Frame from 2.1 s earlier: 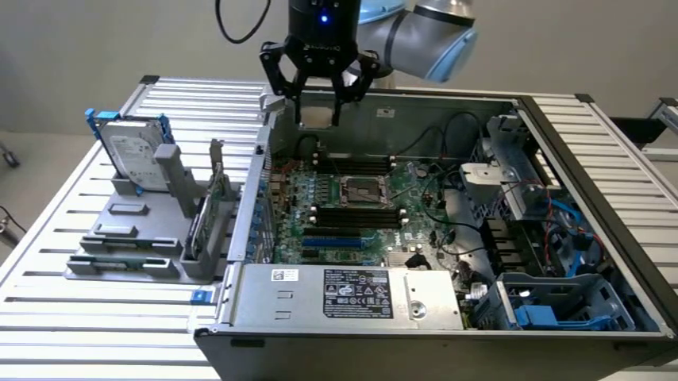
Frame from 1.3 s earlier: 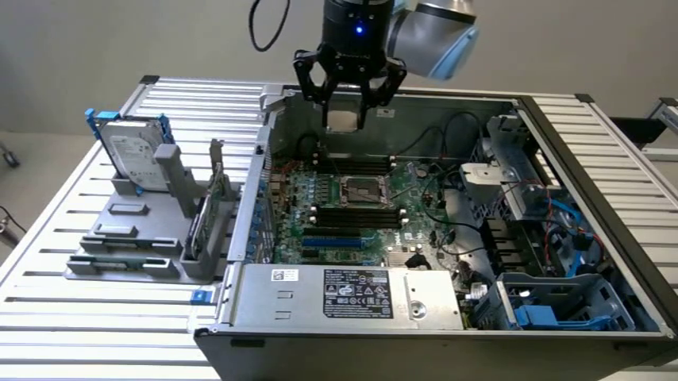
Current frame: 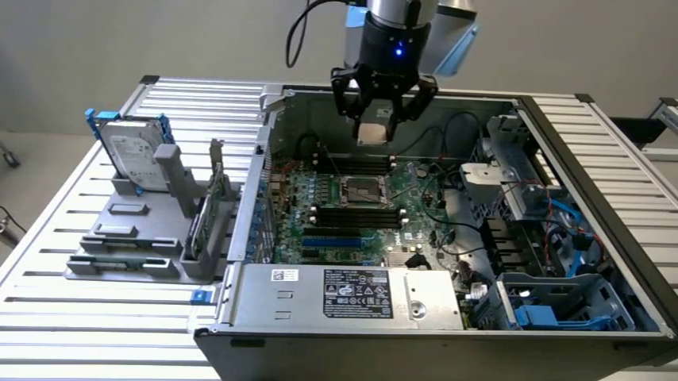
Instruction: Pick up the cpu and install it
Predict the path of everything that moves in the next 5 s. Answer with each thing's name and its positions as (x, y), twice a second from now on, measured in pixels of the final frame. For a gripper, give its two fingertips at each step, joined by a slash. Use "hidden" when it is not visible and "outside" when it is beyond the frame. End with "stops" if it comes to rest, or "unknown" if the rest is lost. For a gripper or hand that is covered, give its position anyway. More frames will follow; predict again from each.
square silver CPU: (372, 134) (372, 139) (371, 144) (371, 148) (370, 151) (370, 154) stops
gripper: (387, 138)/(357, 137) (386, 143)/(357, 141) (386, 148)/(357, 146) (385, 152)/(357, 151) (384, 156)/(356, 155) (383, 160)/(356, 159) stops

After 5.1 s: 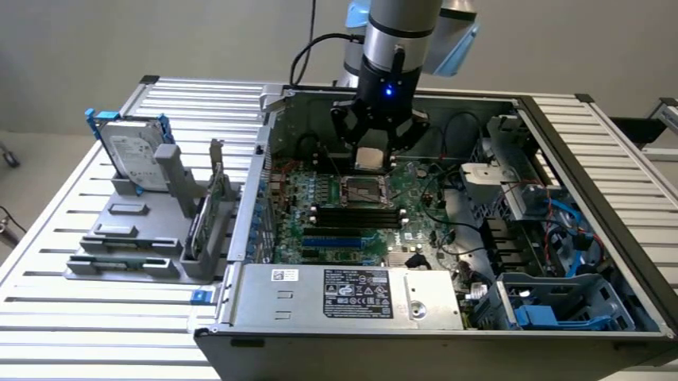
square silver CPU: (370, 160) (370, 160) (370, 162) (370, 163) (370, 165) (370, 166) (370, 168) (370, 170) stops
gripper: (384, 163)/(356, 159) (384, 164)/(357, 159) (384, 167)/(357, 160) (384, 169)/(358, 161) (384, 172)/(359, 162) (384, 174)/(360, 163) (383, 177)/(361, 164) (383, 179)/(362, 165) stops

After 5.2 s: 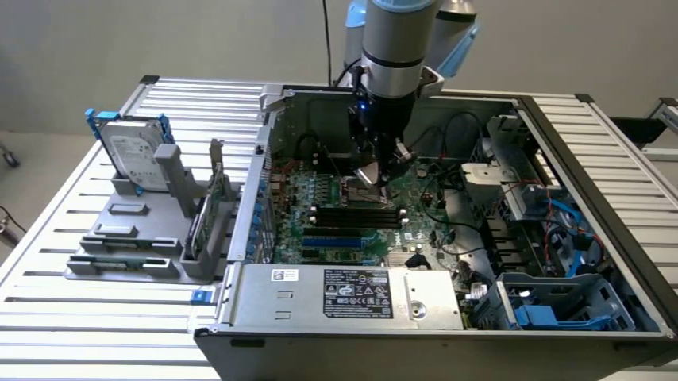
gripper: (381, 184)/(366, 167) (381, 186)/(367, 168) (380, 187)/(369, 169) (380, 188)/(370, 169) (379, 189)/(371, 170) (378, 190)/(372, 170) (377, 191)/(372, 171) (375, 191)/(371, 172) (372, 192)/(368, 172) (366, 192)/(364, 172) (366, 192)/(364, 173)

